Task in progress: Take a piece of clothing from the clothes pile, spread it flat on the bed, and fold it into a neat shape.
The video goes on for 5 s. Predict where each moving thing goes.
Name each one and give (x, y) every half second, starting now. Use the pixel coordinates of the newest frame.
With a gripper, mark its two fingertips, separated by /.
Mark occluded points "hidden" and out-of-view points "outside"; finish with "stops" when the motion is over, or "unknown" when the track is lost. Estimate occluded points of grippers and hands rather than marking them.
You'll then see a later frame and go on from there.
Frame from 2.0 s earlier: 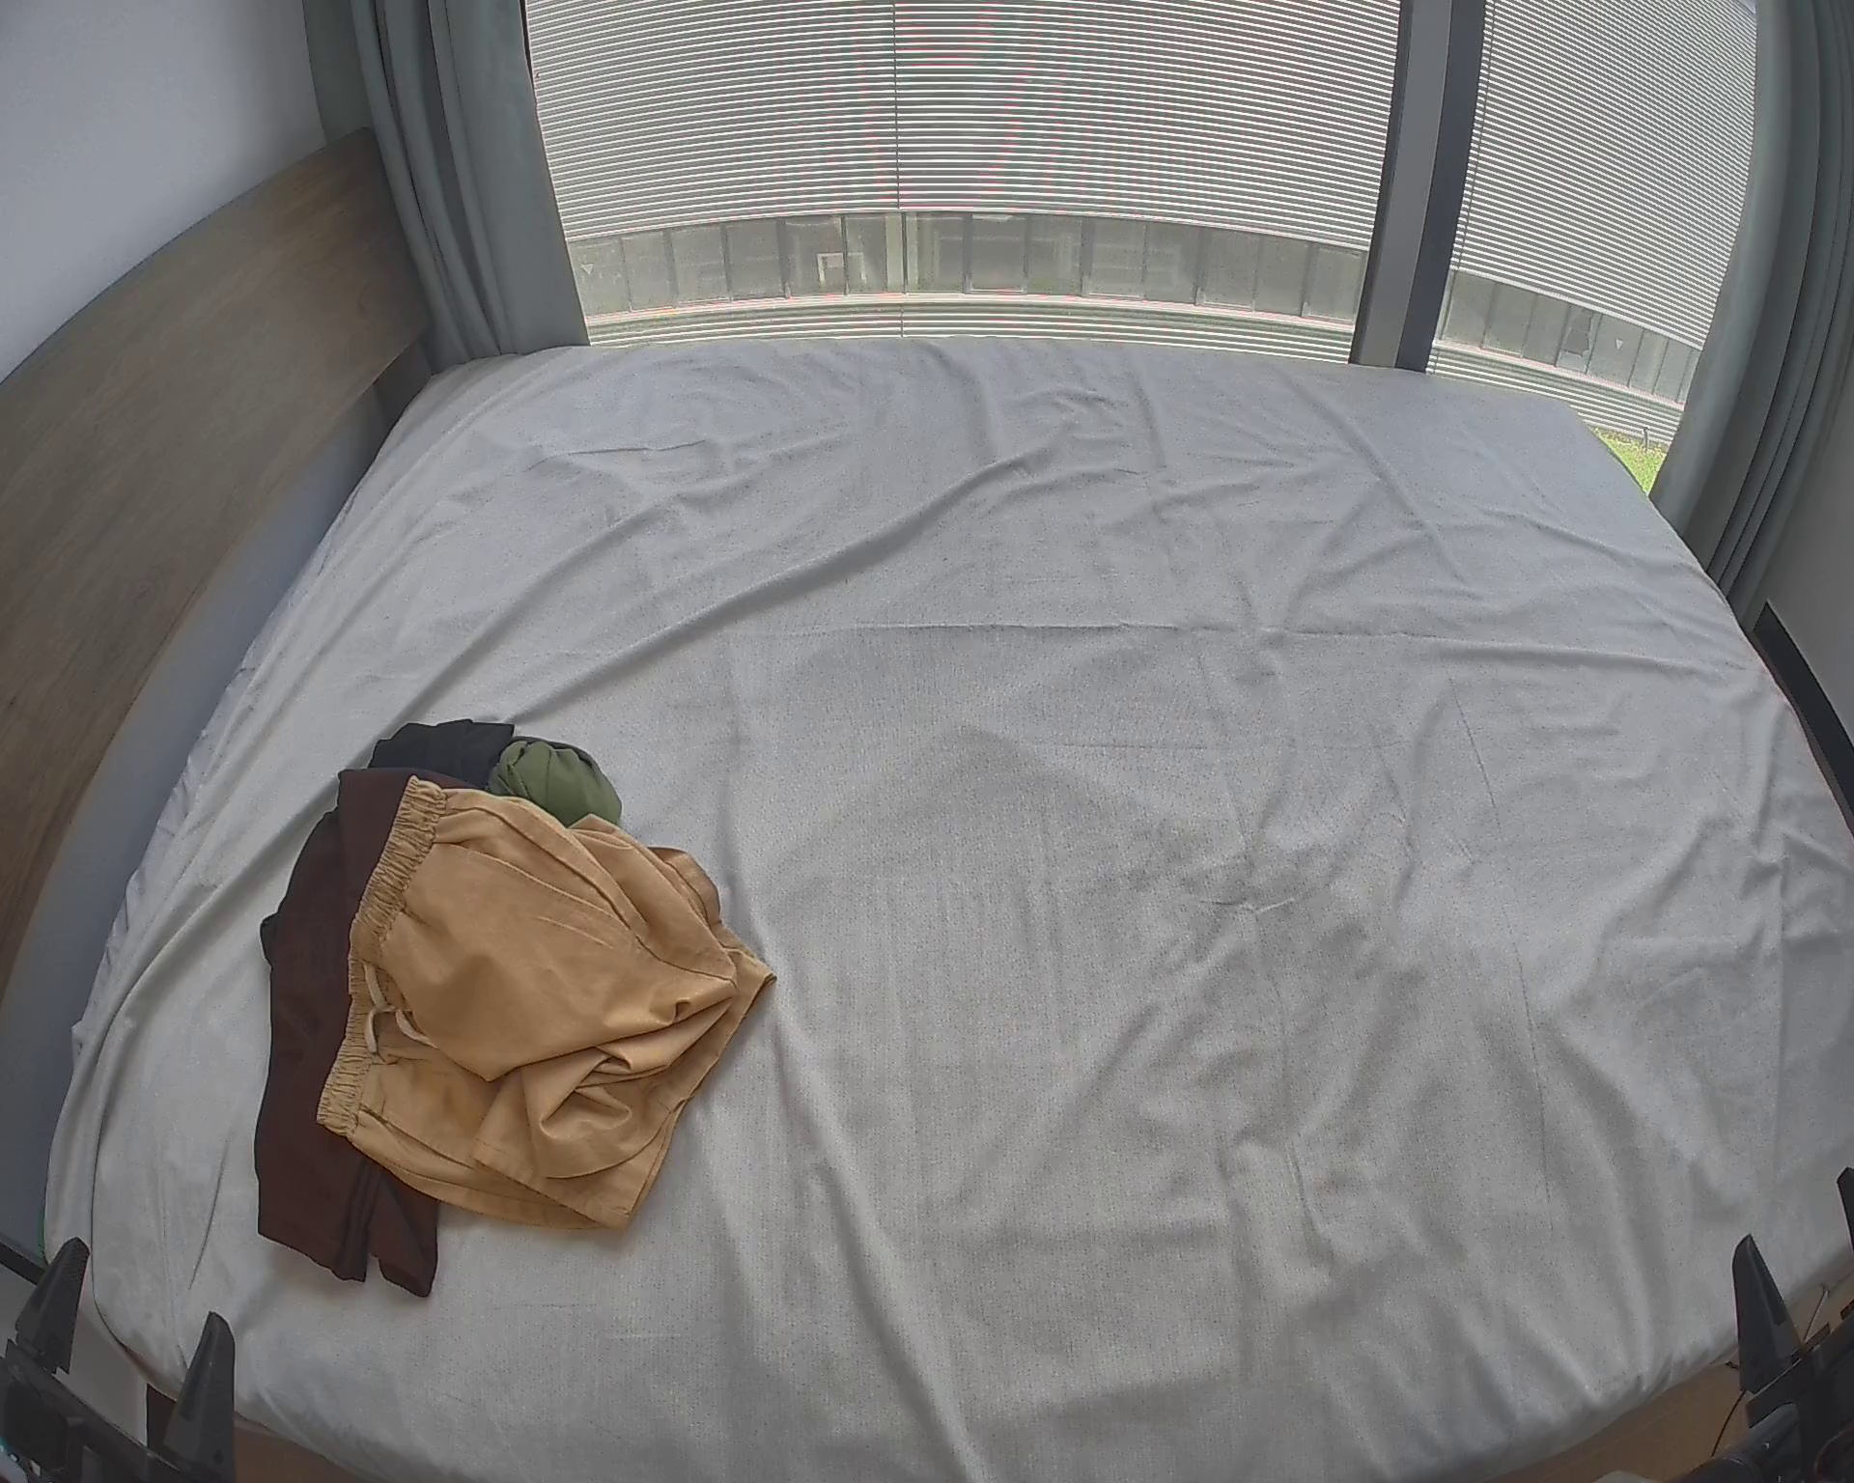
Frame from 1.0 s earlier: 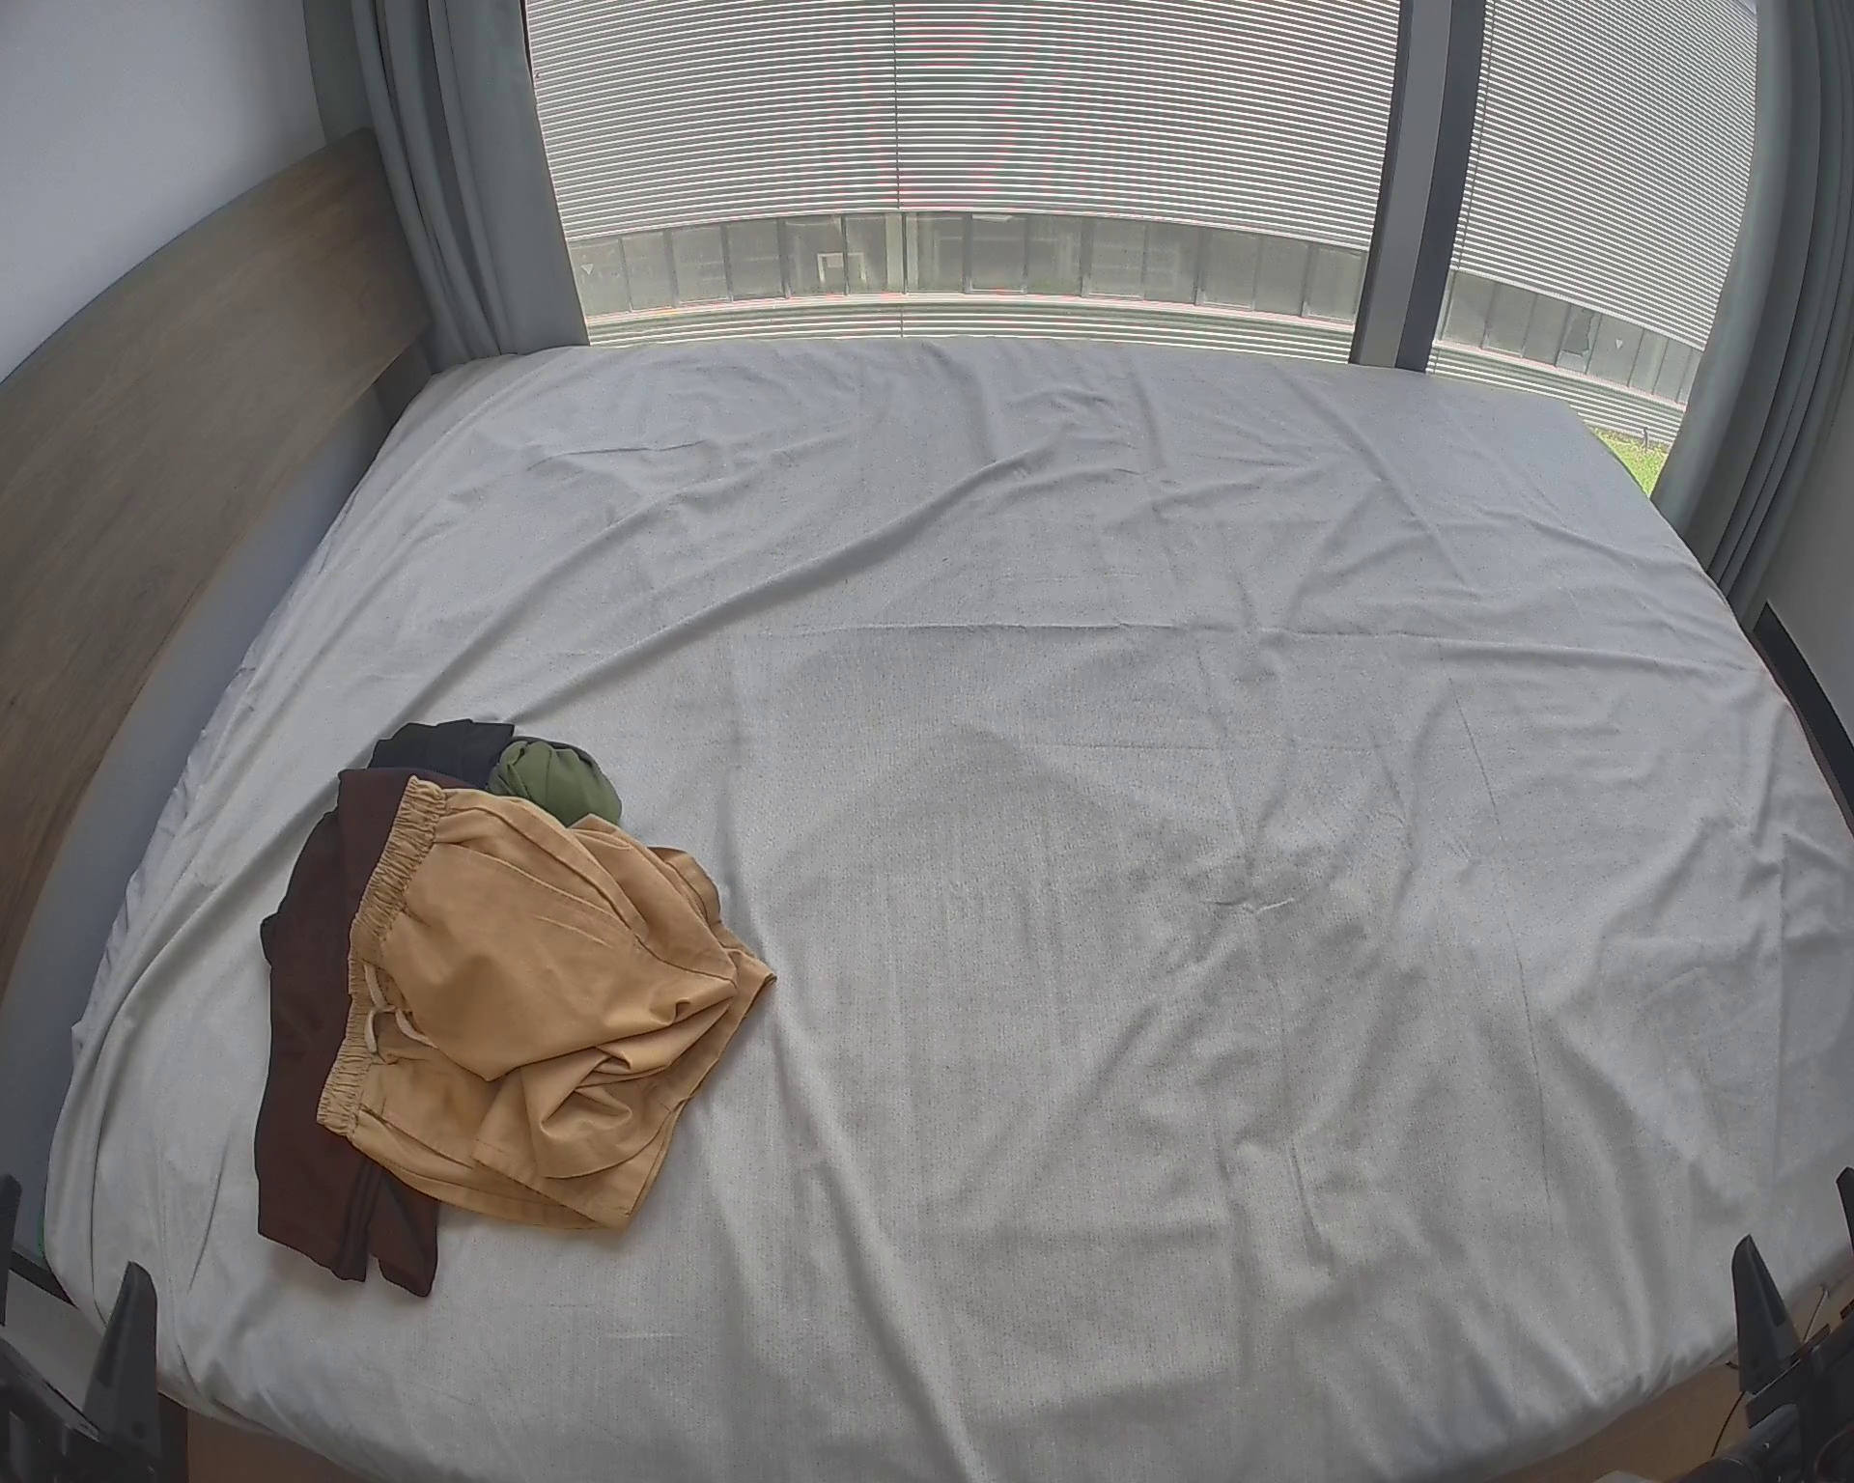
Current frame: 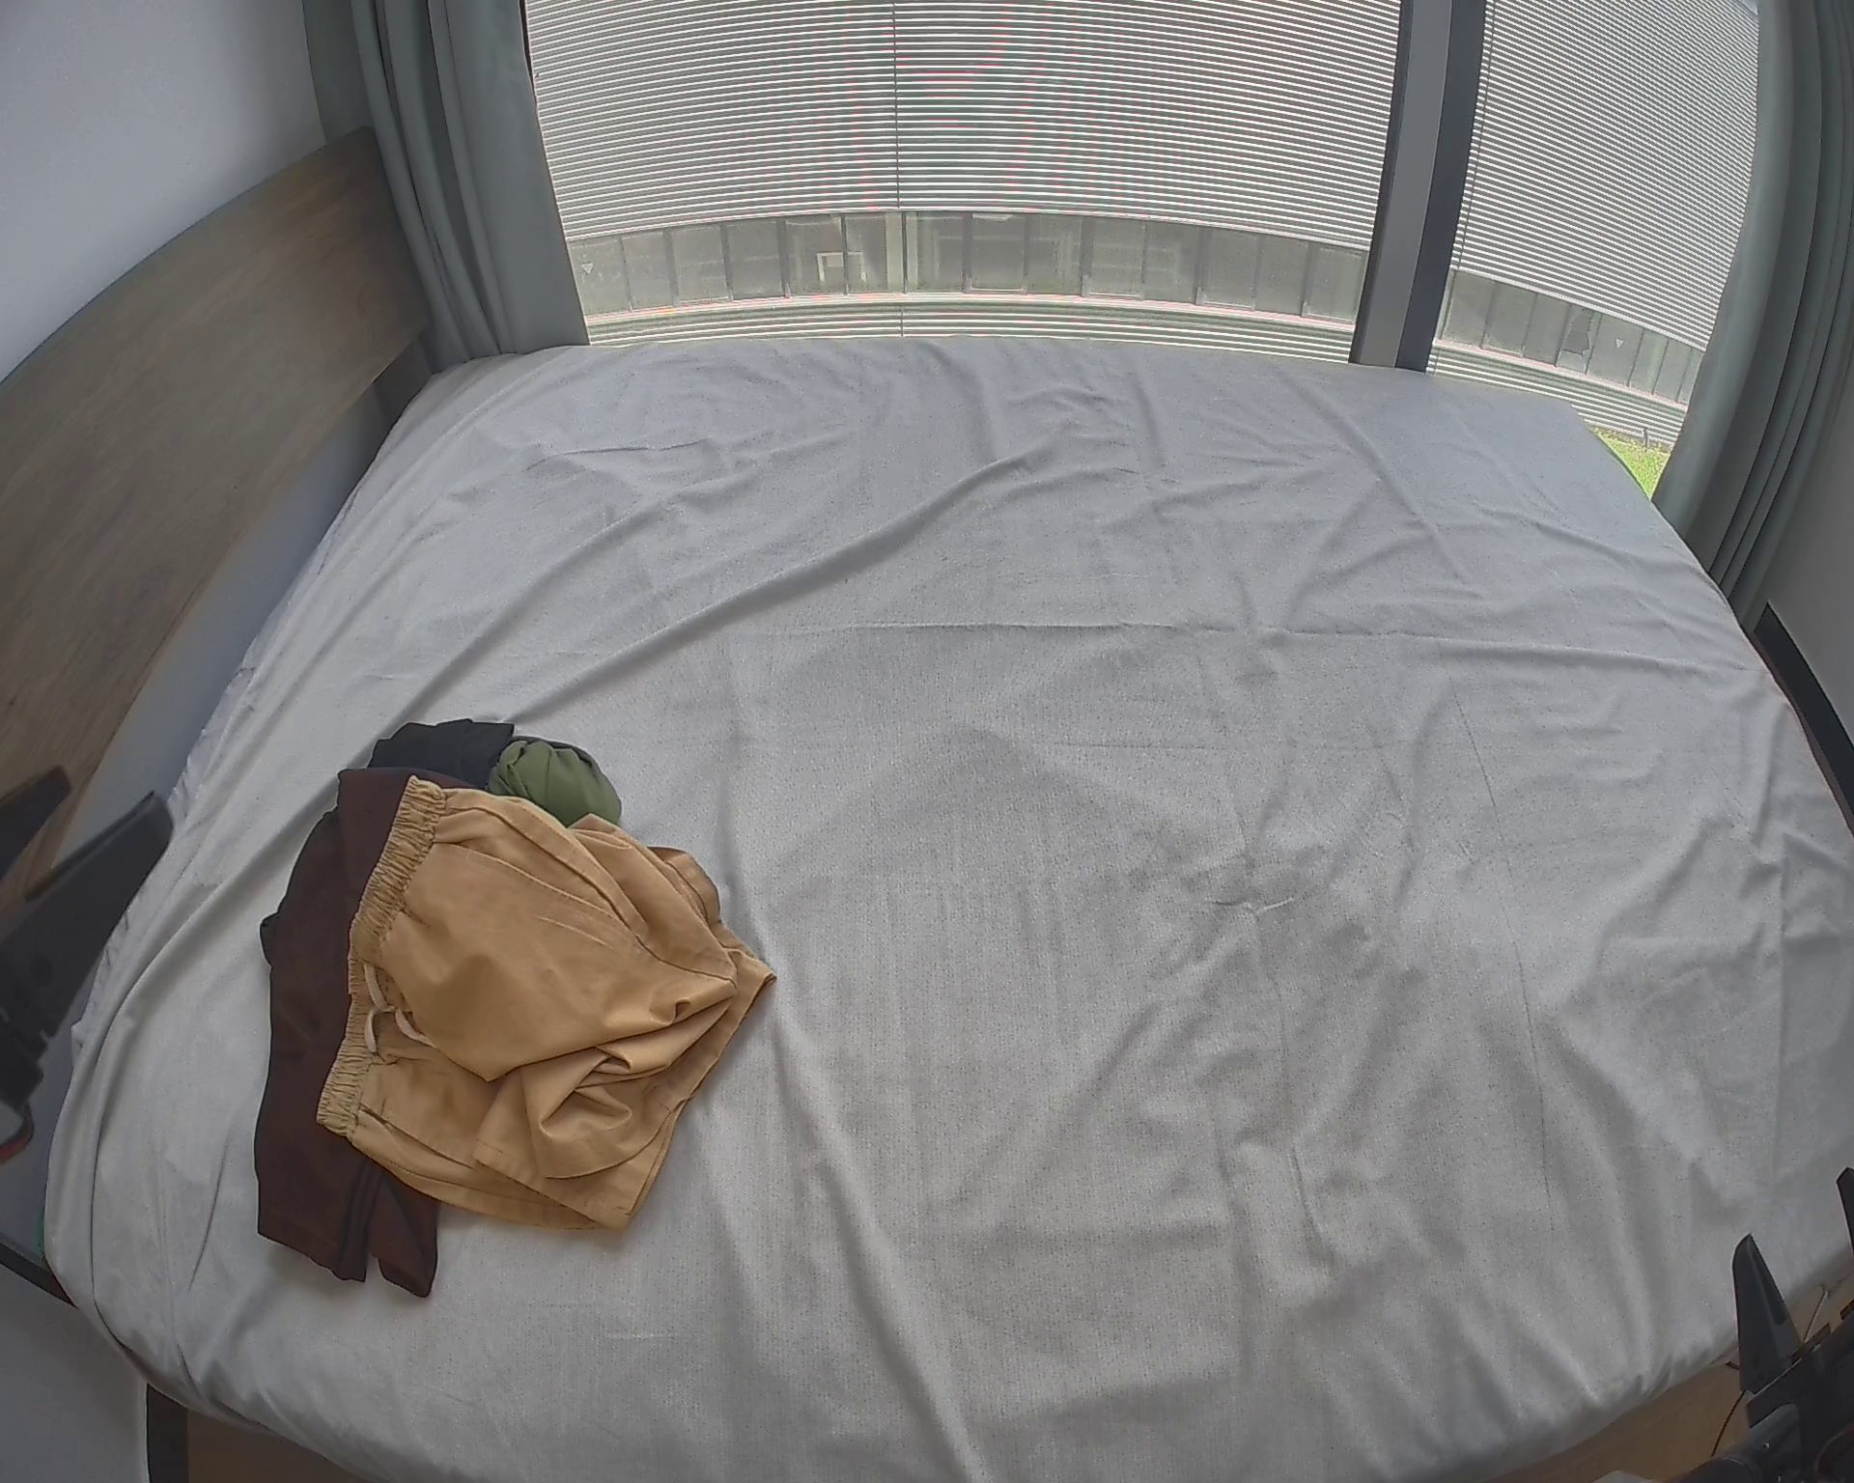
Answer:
robot's left gripper: (57, 774)/(148, 809) (220, 682)/(343, 704) (294, 756)/(412, 760) (325, 797)/(416, 792) (363, 772)/(454, 762) (378, 786)/(466, 767) (367, 805)/(453, 785) (379, 808)/(462, 788) (422, 825)/(506, 805) (477, 831)/(562, 808) (486, 830)/(569, 809)

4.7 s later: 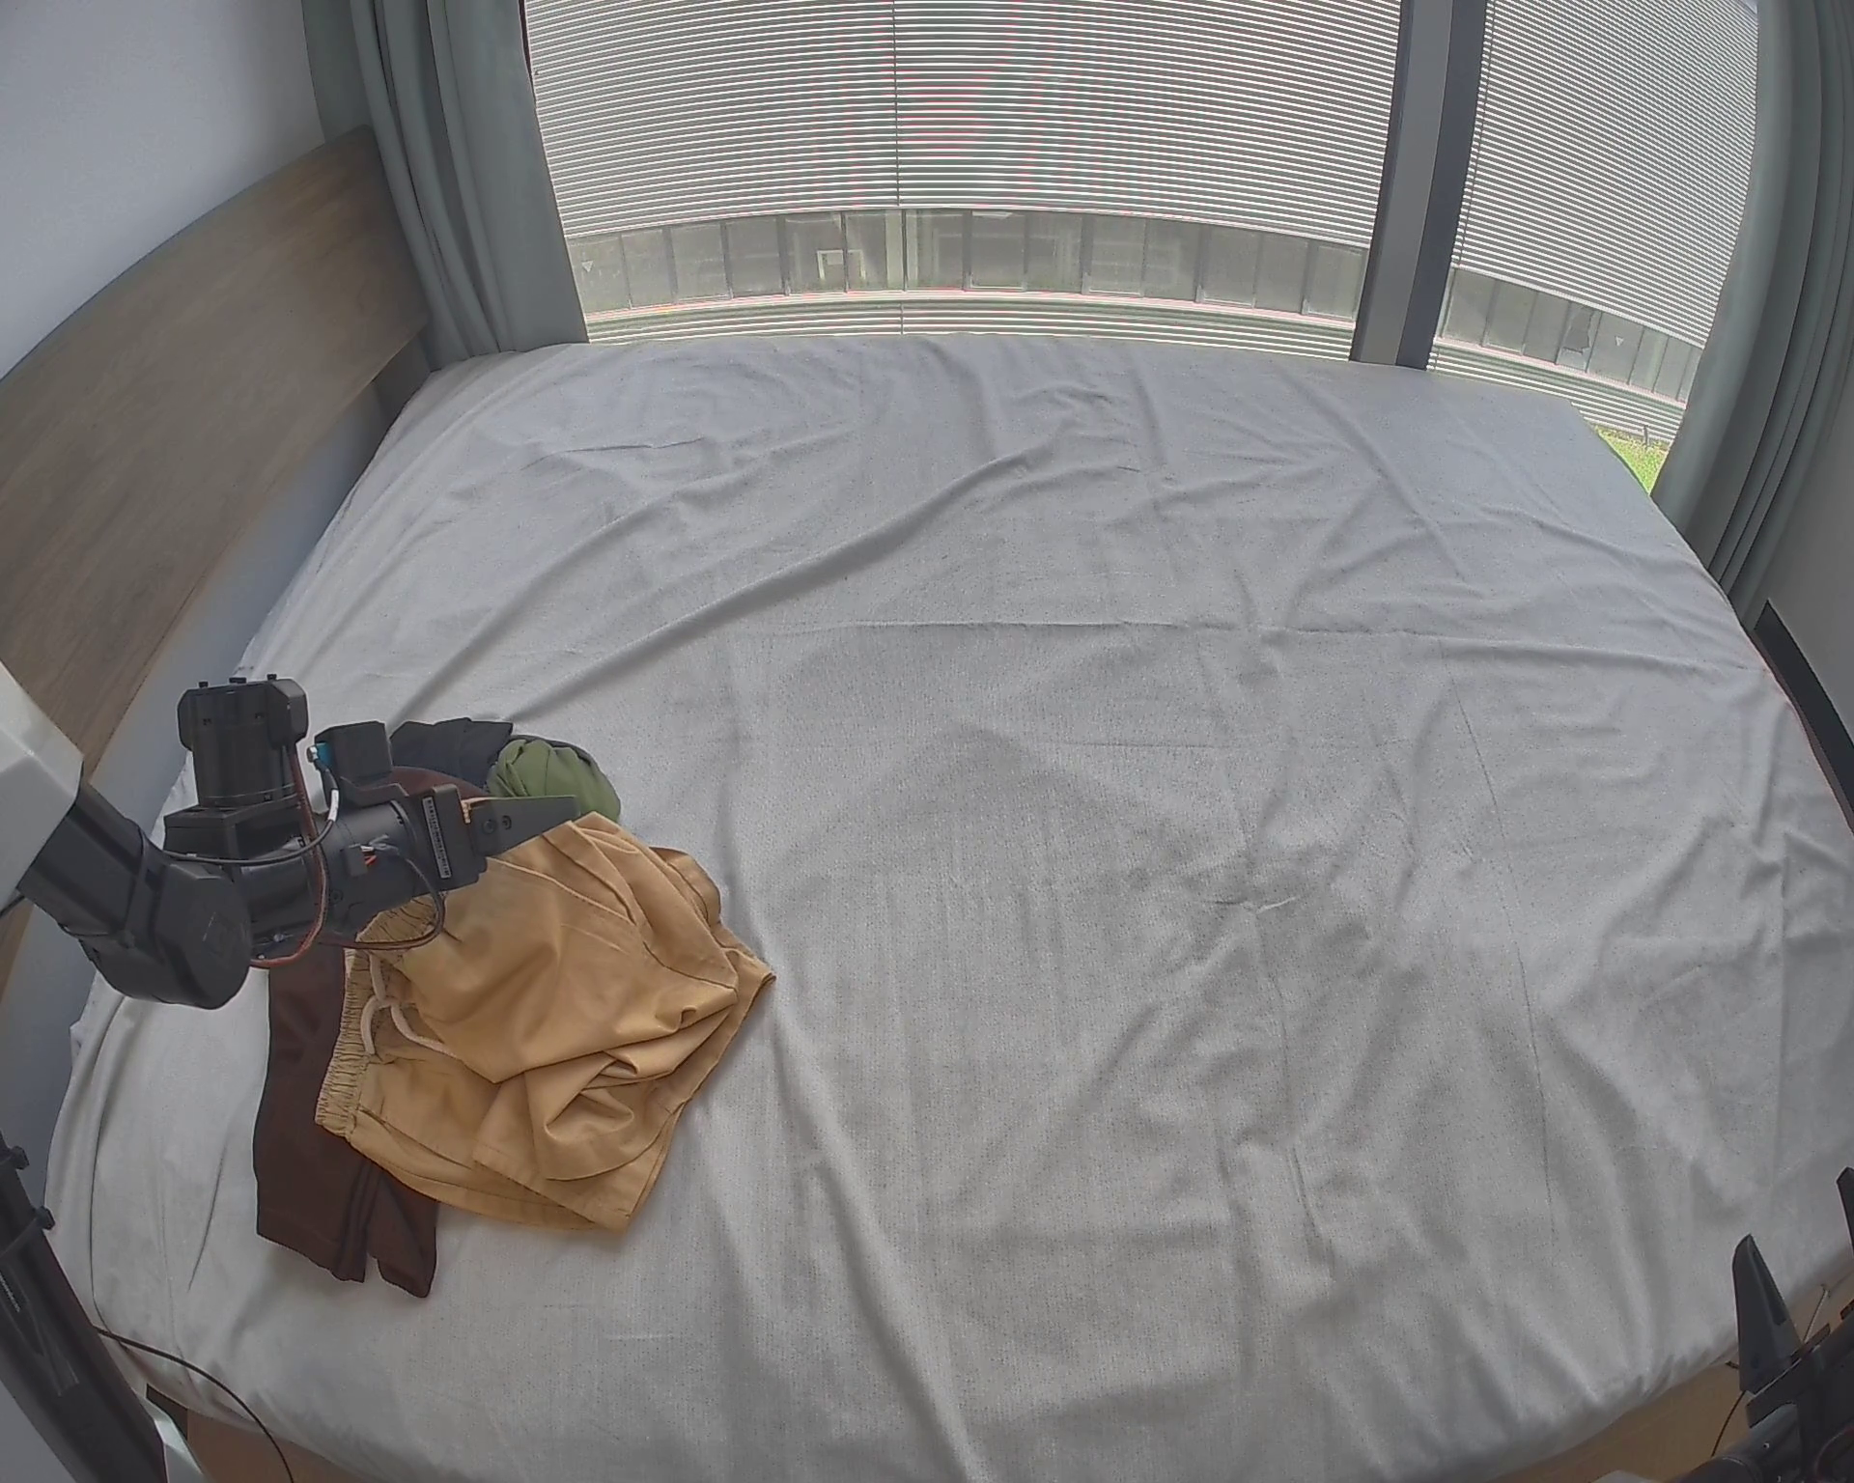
tan drawstring shorts: (536, 1011) (538, 1013) (549, 1001) (573, 980) (609, 965) (635, 949) (702, 907) (791, 852) (903, 815) (1009, 781) (1042, 785)
robot's left gripper: (484, 825)/(569, 803) (510, 827)/(540, 820) (534, 826)/(539, 824) (588, 743)/(593, 741) (610, 727)/(615, 727) (624, 705)/(628, 704) (670, 540)/(673, 536) (778, 471)/(782, 465) (910, 347)/(914, 339) (1072, 291)/(1078, 283) (1122, 285)/(1129, 276)

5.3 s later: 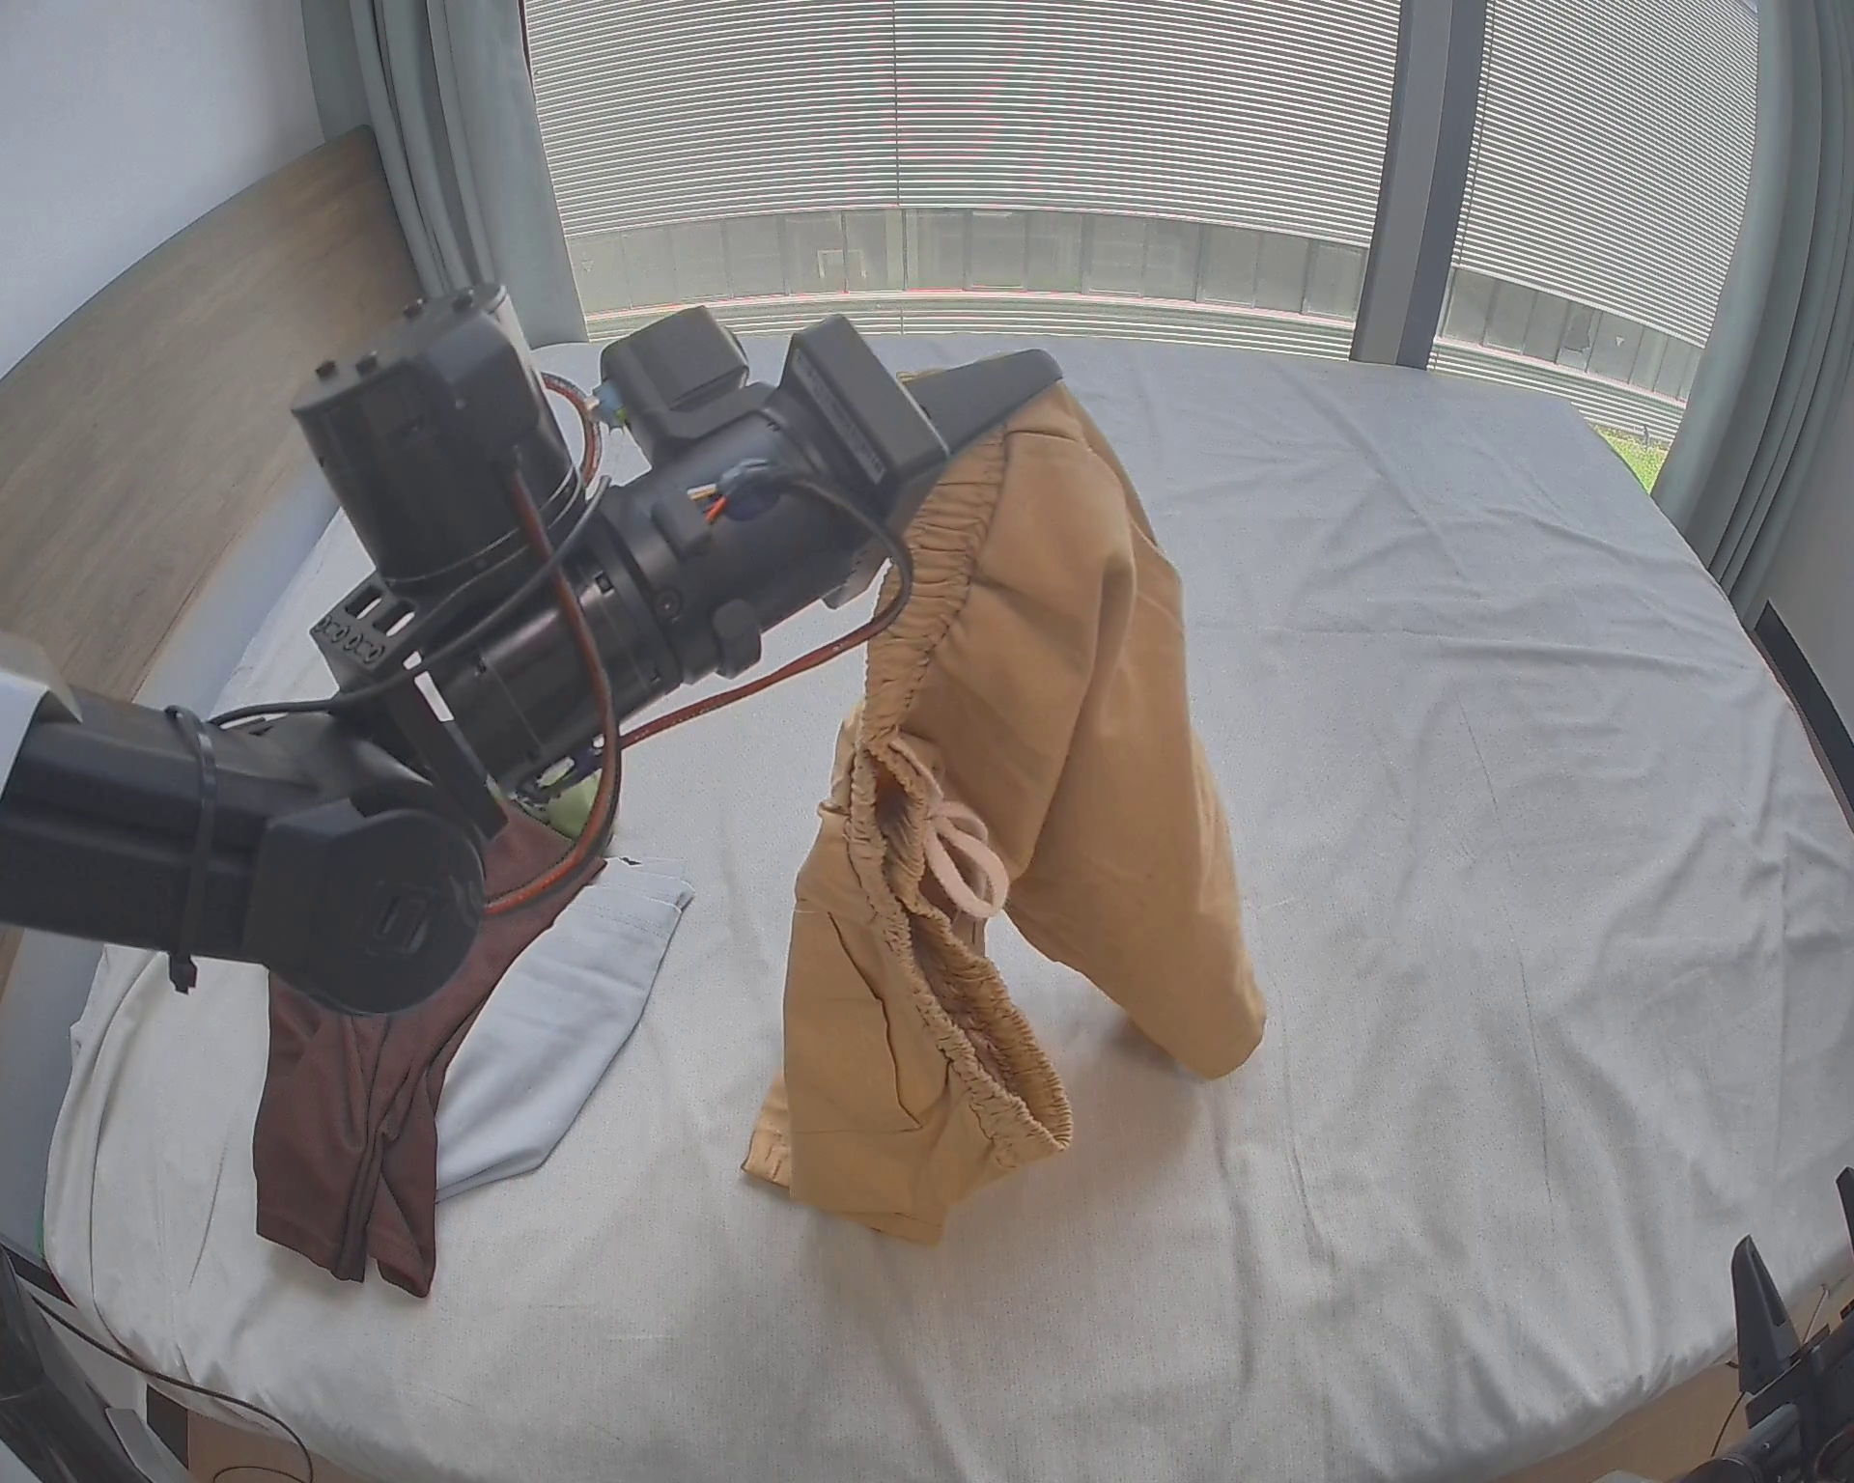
tan drawstring shorts: (1005, 820) (968, 834) (943, 830) (918, 825) (918, 821) (917, 816) (913, 813) (909, 810) (907, 809) stops
robot's left gripper: (1039, 366)/(1044, 358) (946, 434)/(952, 428) (859, 433)/(865, 428) (851, 417)/(856, 412) (850, 406)/(856, 401) (852, 400)/(858, 394) (841, 388)/(846, 383) (834, 388)/(840, 383) (836, 389)/(841, 384) (832, 379)/(837, 373) (816, 375)/(821, 370)
robot's right gripper: (1753, 1231)/(1848, 1168) (1752, 1232)/(1848, 1167) (1766, 1219)/outside (1839, 1057)/outside (1543, 939)/(1596, 922) (1222, 990)/(1323, 973) (1040, 1043)/(1154, 1026) (974, 1057)/(1086, 1045) (910, 1063)/(1022, 1059) (868, 1078)/(979, 1080) (878, 1085)/(937, 1086)

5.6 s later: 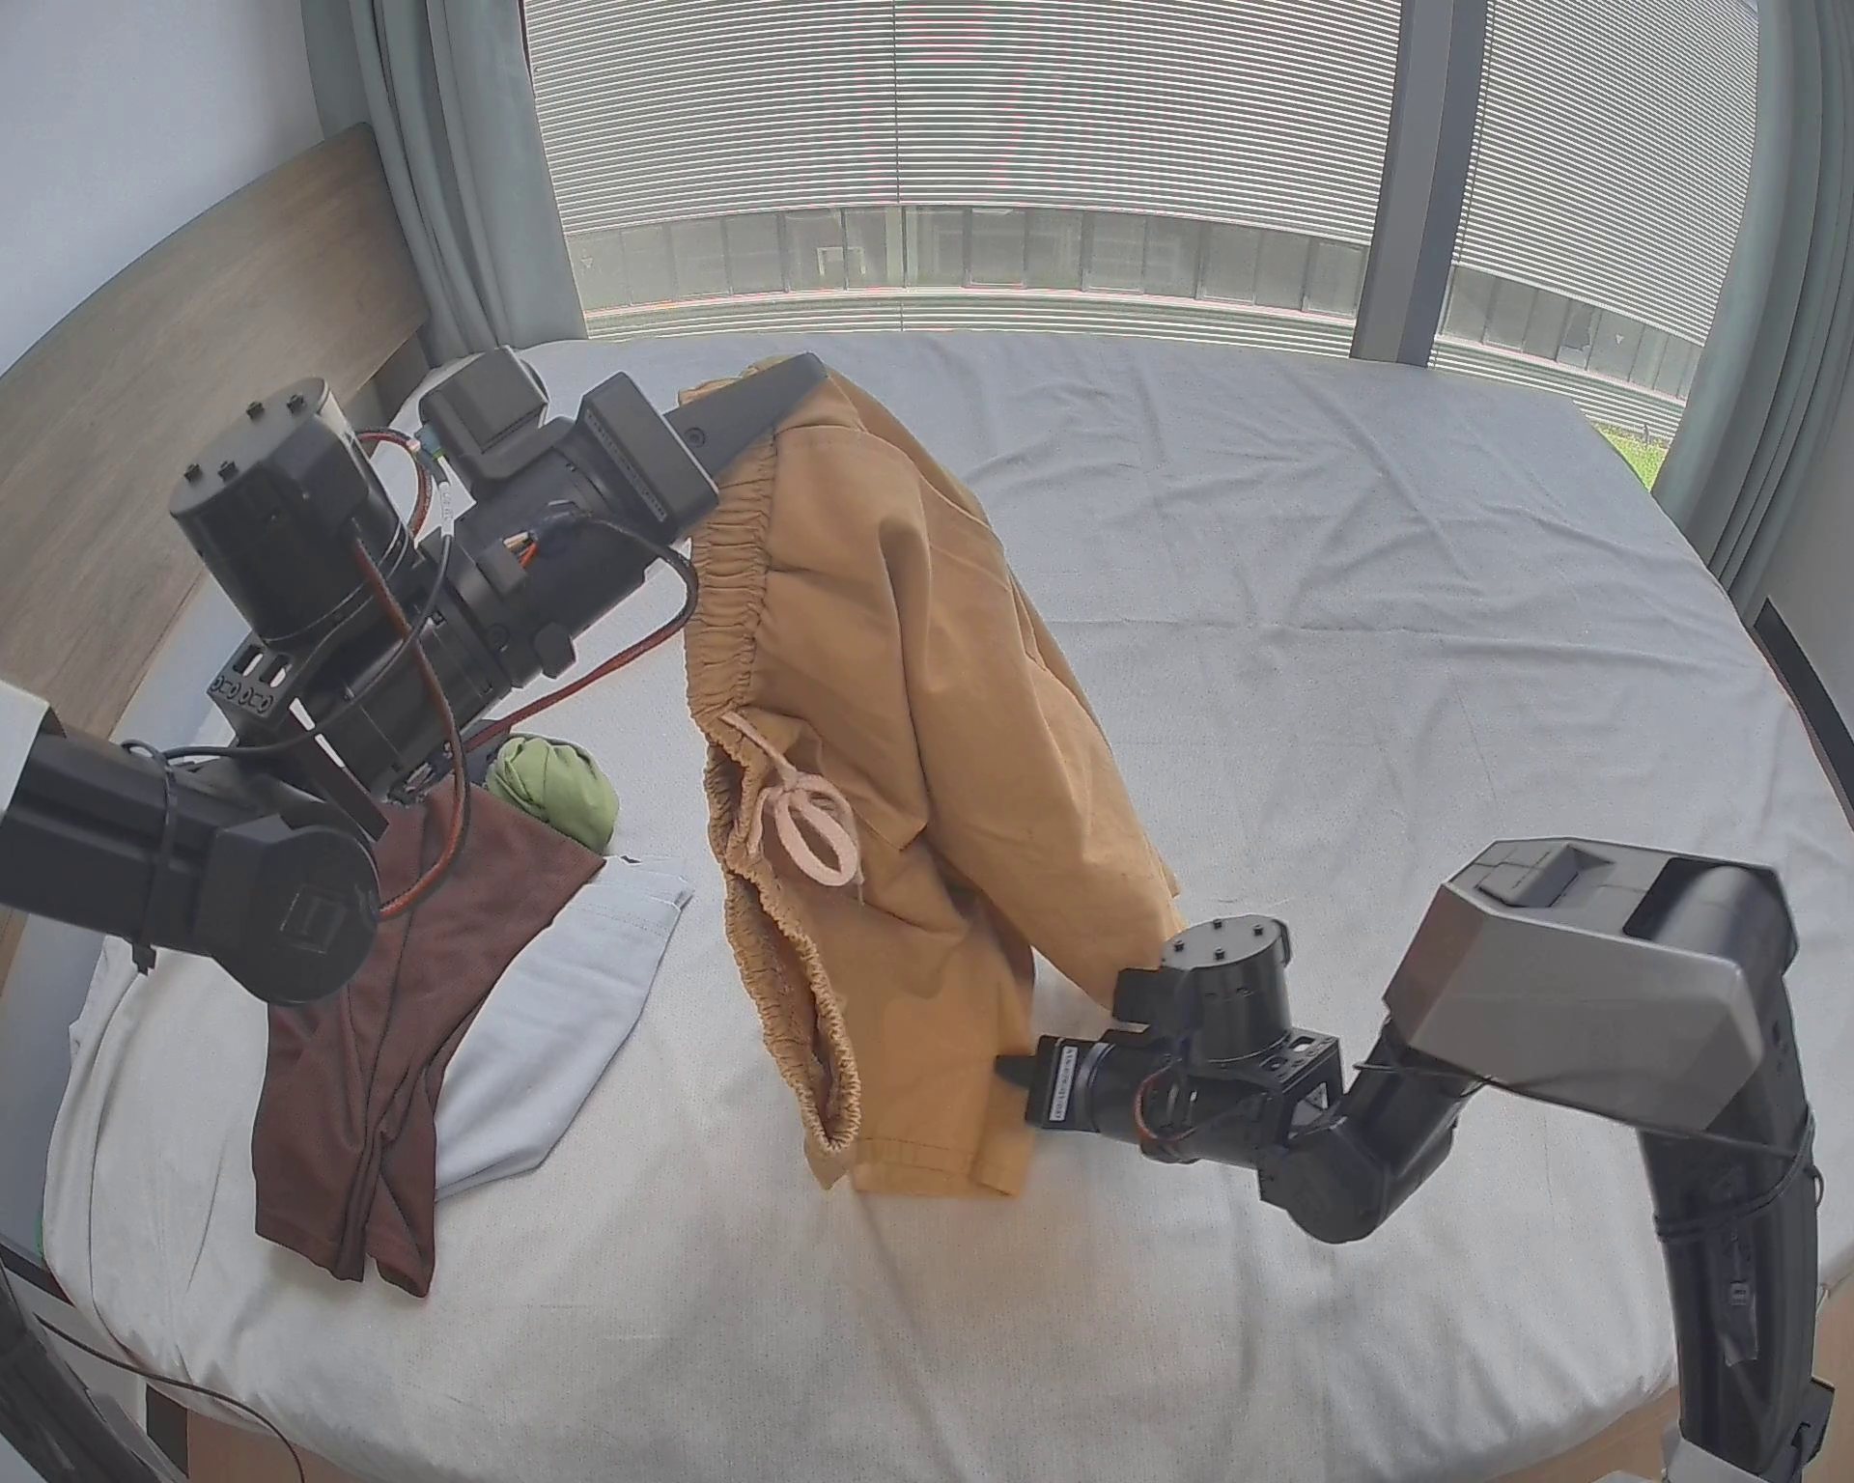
tan drawstring shorts: (910, 785) (975, 766) (1016, 810) (970, 852) (904, 889) (881, 895) (878, 895) (884, 895) (933, 930) stops
robot's left gripper: (804, 368)/(809, 363) (825, 345)/(830, 339) (861, 415)/(866, 410) (778, 527)/(783, 523) (679, 565)/(683, 561) (630, 570)/(633, 566) (637, 564)/(641, 560) (647, 565)/(650, 562) (688, 601)/(691, 598) stops
robot's right gripper: (995, 1055)/(1000, 1056) (1195, 955)/(1200, 956) (1265, 949)/(1270, 950) (1190, 997)/(1196, 997) (1132, 1020)/(1150, 1019) (1146, 1007)/(1246, 1009) (1181, 1023)/(1277, 1029) (1243, 1043)/(1248, 1043) (1323, 1058)/(1328, 1058) (1254, 1116)/(1268, 1113) (1222, 976)/(1308, 973)

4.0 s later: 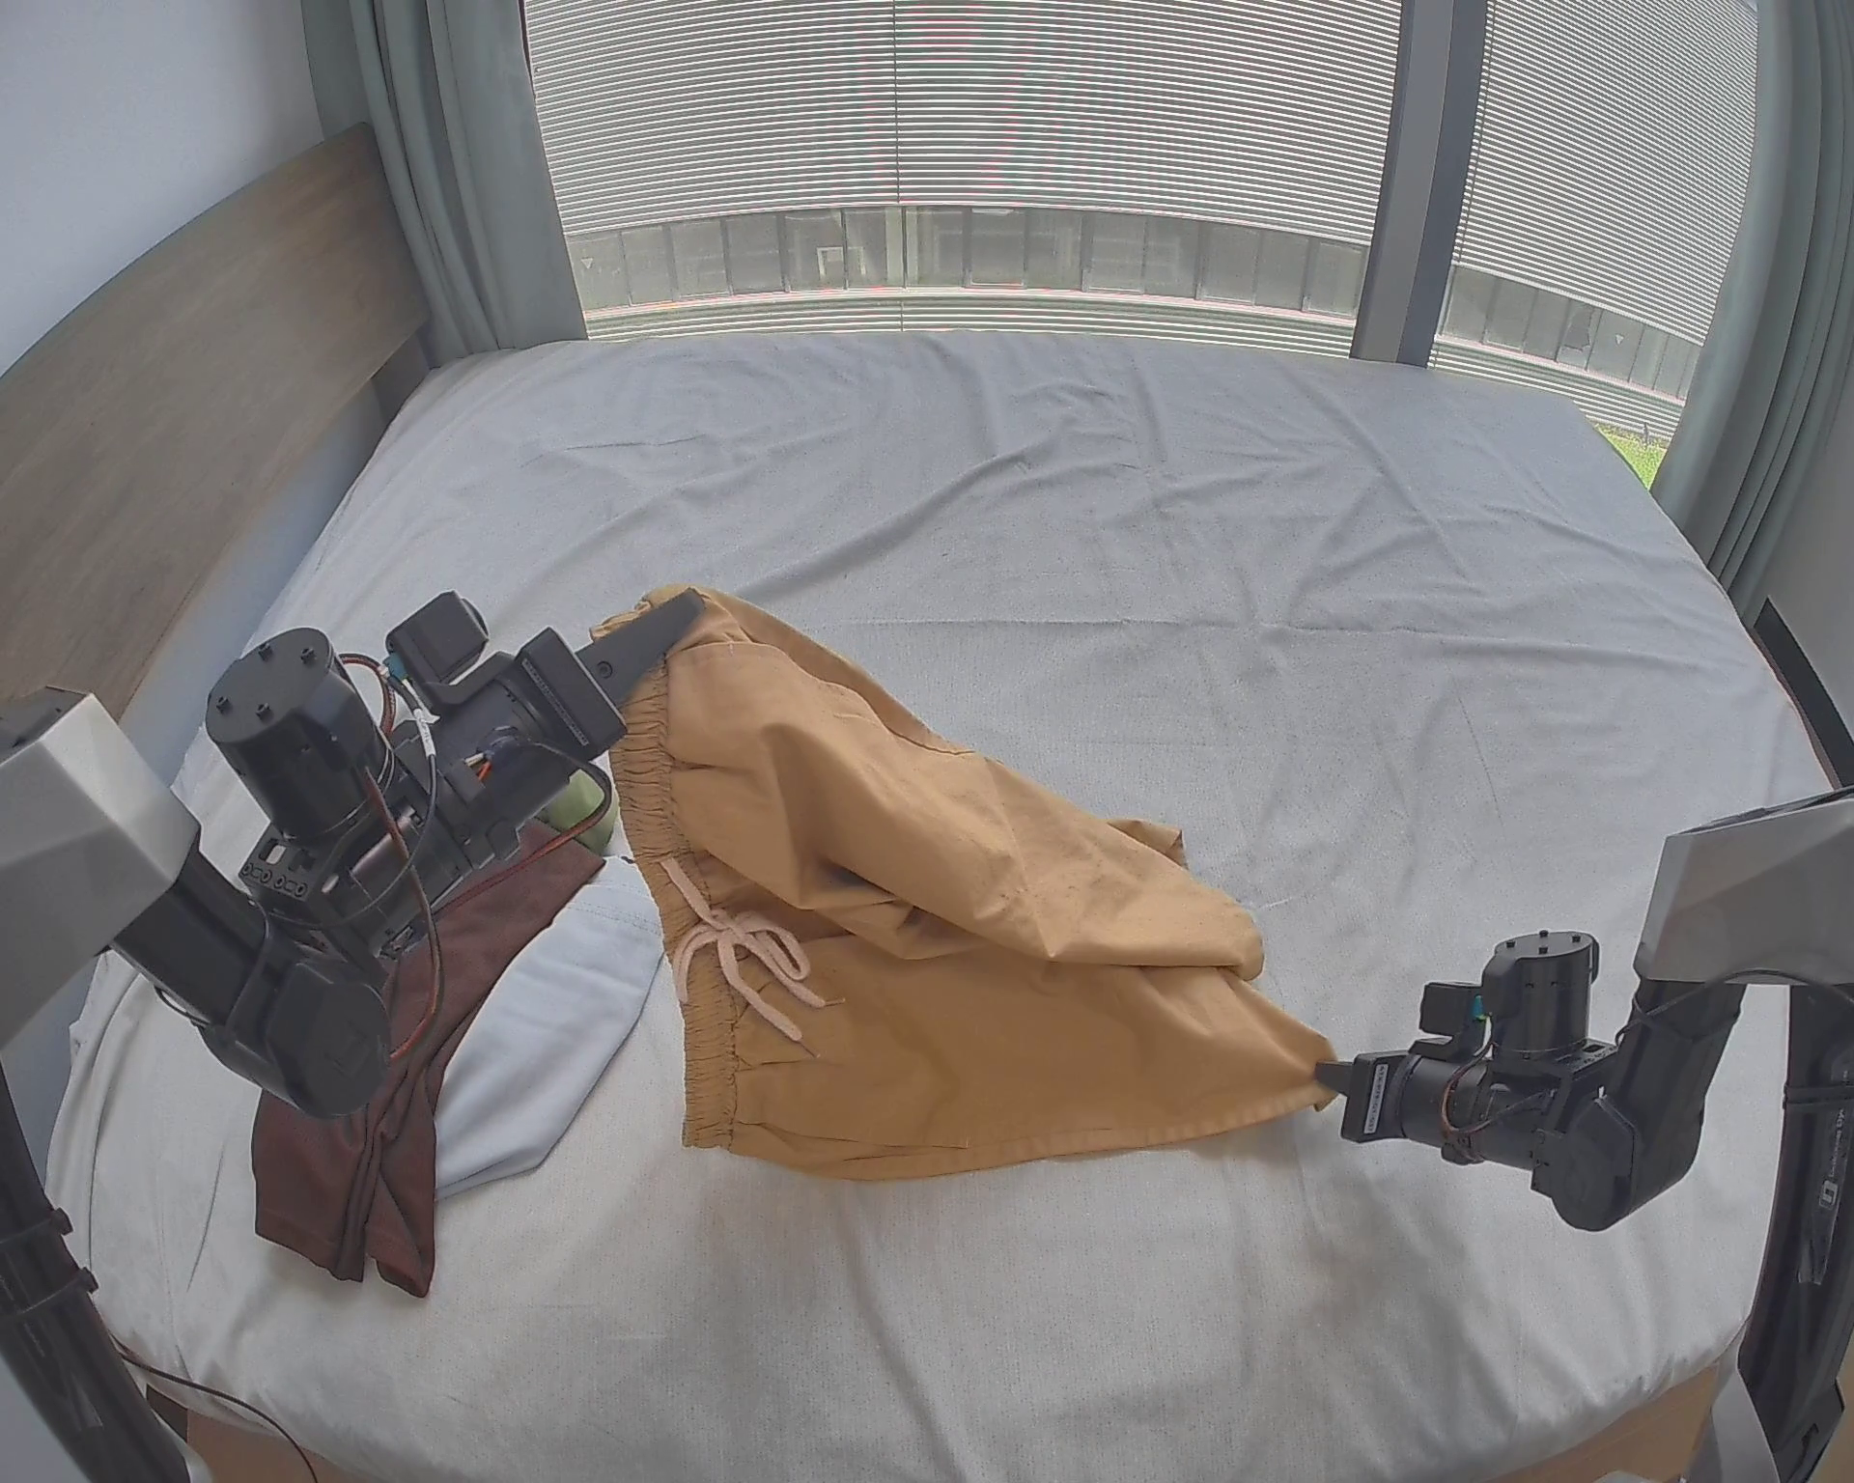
robot's right gripper: (1323, 1058)/(1328, 1058) (1254, 1116)/(1268, 1113) (1222, 976)/(1308, 973) (1197, 891)/(1279, 907) (1205, 912)/(1233, 919) (1228, 922)/(1232, 923) (1221, 1086)/(1225, 1085) (1182, 1178)/(1187, 1176) (1191, 1060)/(1275, 1050) (1193, 924)/(1273, 942) (1139, 956)/(1211, 1000)

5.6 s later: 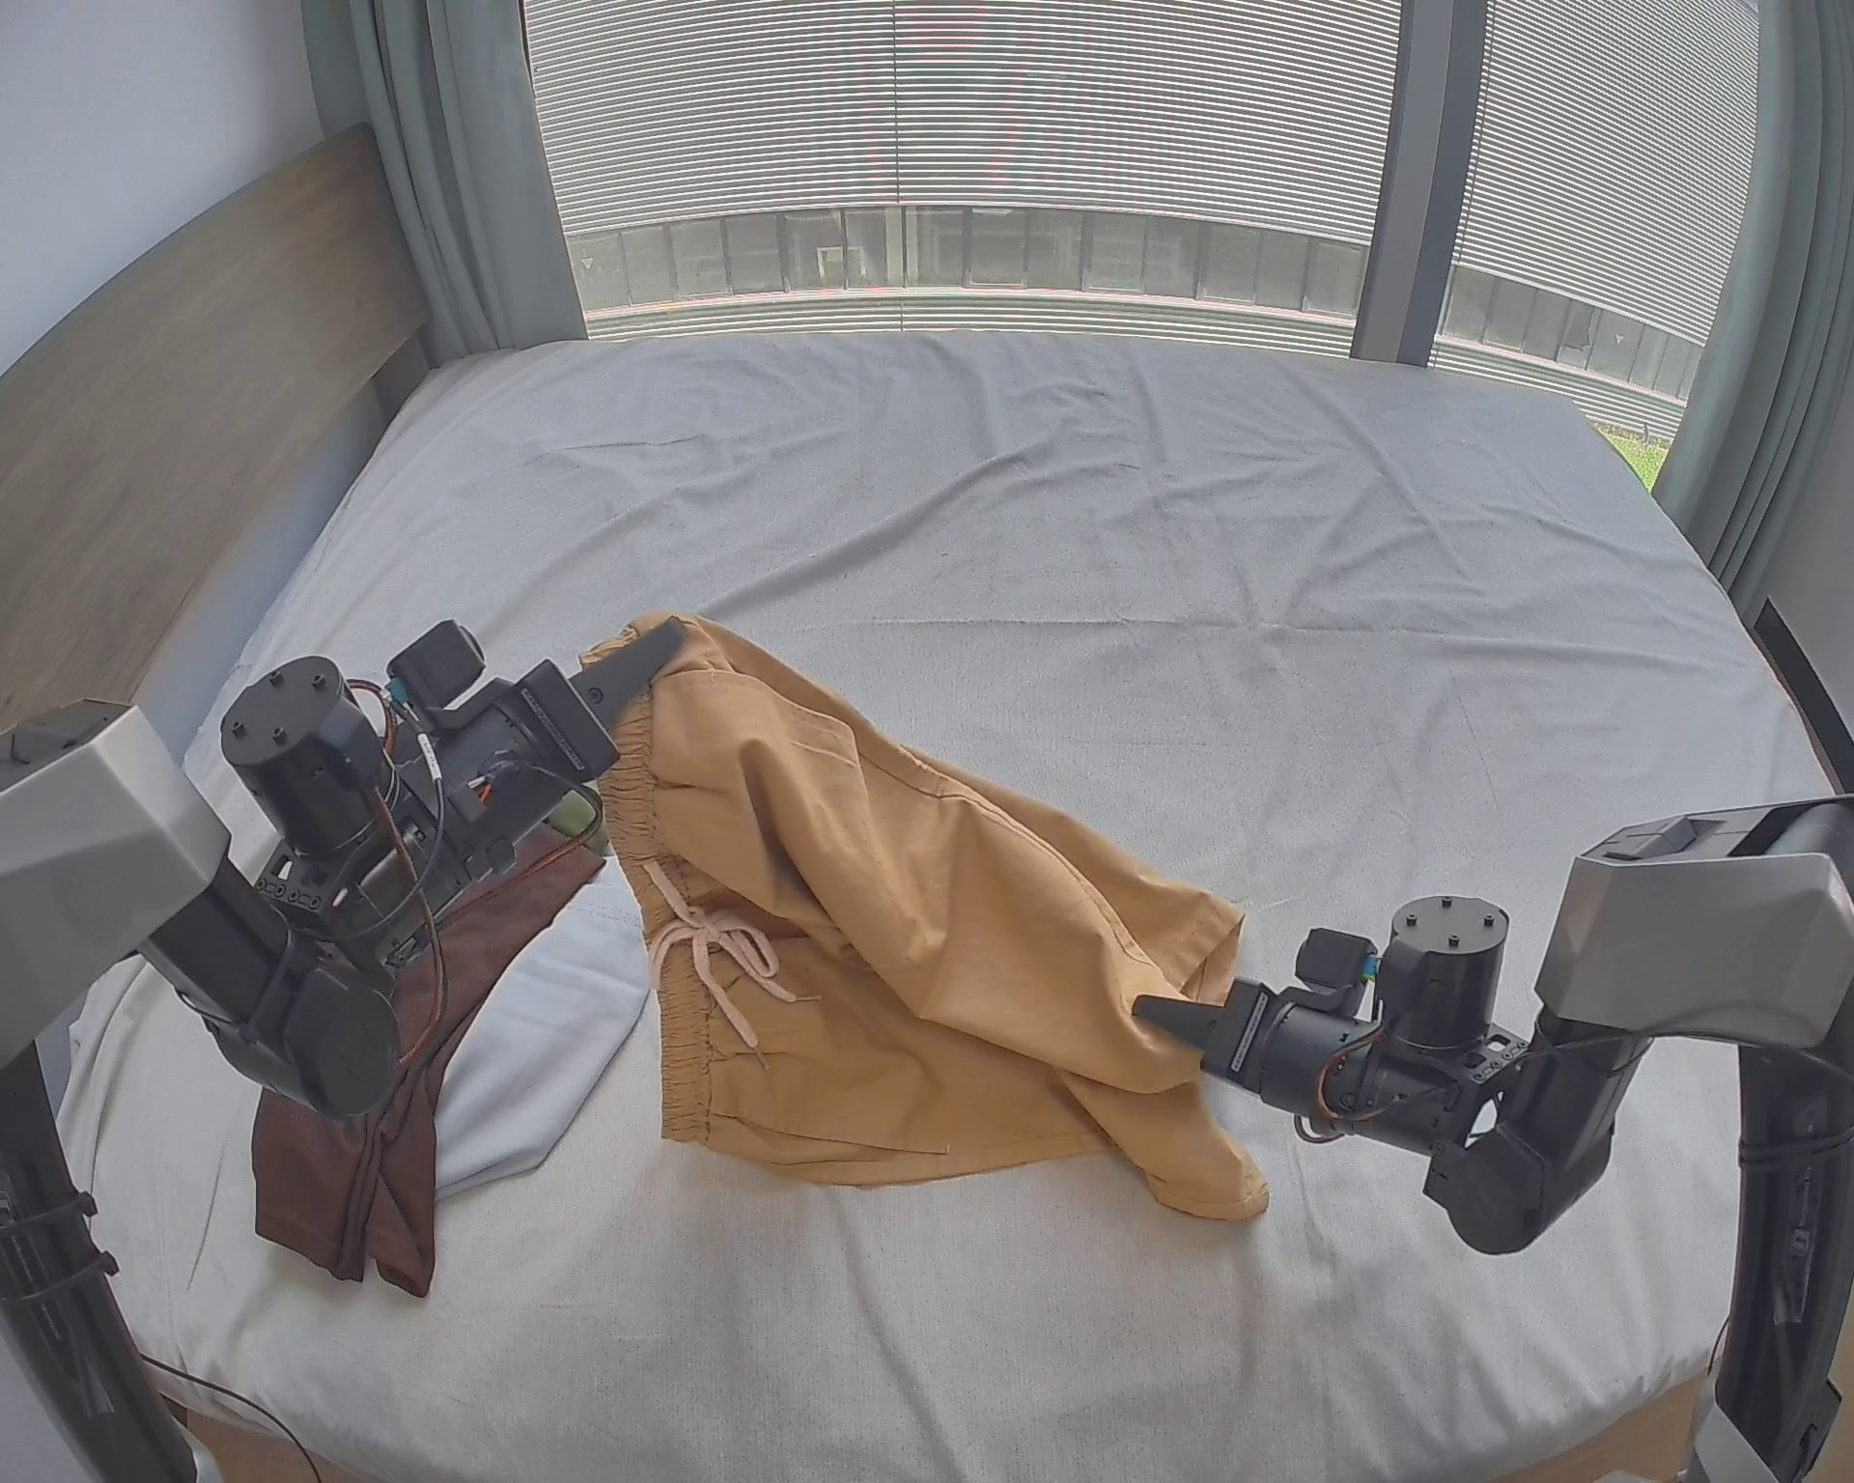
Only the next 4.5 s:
tan drawstring shorts: (901, 941) (900, 945) (899, 948) (898, 949) (896, 948) (895, 947) (899, 939) (913, 899) (929, 849) (930, 834)
robot's left gripper: (671, 629)/(674, 627) (665, 634)/(669, 631) (665, 636)/(669, 634) (667, 641)/(671, 638) (667, 640)/(670, 638) (665, 637)/(669, 635) (667, 637)/(671, 634) (656, 591)/(660, 588) (630, 537)/(633, 534) (605, 531)/(608, 528)
robot's right gripper: (1141, 994)/(1145, 996) (1109, 1124)/(1112, 1125) (1070, 1119)/(1144, 1132) (1071, 1042)/(1146, 1069) (1096, 946)/(1167, 989) (1102, 907)/(1165, 961) (1144, 913)/(1146, 916) (1207, 745)/(1209, 749) (1280, 651)/(1282, 655) (1305, 608)/(1306, 612)

